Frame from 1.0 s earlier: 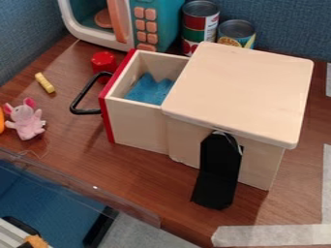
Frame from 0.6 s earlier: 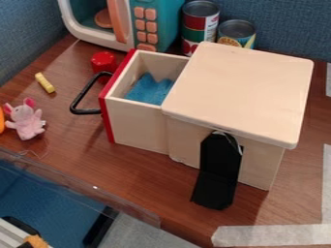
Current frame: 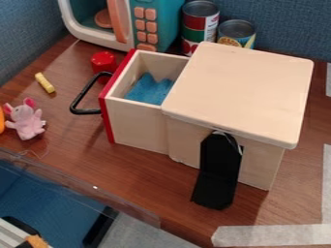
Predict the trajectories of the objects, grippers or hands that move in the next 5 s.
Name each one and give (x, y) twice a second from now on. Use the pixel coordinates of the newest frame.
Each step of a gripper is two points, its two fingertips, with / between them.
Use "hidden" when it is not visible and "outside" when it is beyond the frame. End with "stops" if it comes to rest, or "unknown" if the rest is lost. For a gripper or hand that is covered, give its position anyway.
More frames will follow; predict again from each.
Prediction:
orange toy carrot piece: (1, 120) (1, 120) (1, 121) hidden hidden (34, 26) (116, 31) (153, 66) (154, 71) (150, 74) (148, 86)
black robot gripper: outside (0, 127)/(8, 108) (0, 130)/(11, 112) outside outside (25, 45)/(55, 25) (106, 49)/(137, 30) (143, 83)/(173, 68) (144, 86)/(173, 74) (124, 82)/(156, 67) (97, 81)/(132, 61)

